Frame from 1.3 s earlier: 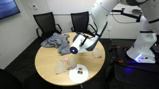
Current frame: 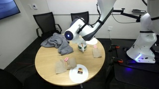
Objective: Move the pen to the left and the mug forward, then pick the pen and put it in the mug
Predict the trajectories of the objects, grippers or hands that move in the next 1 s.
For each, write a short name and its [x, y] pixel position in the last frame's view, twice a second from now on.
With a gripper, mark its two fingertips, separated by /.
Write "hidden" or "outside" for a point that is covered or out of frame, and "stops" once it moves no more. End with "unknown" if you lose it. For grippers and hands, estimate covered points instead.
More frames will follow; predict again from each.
gripper: [85, 31]/[77, 32] [85, 24]/[77, 25] [85, 22]/[77, 23]

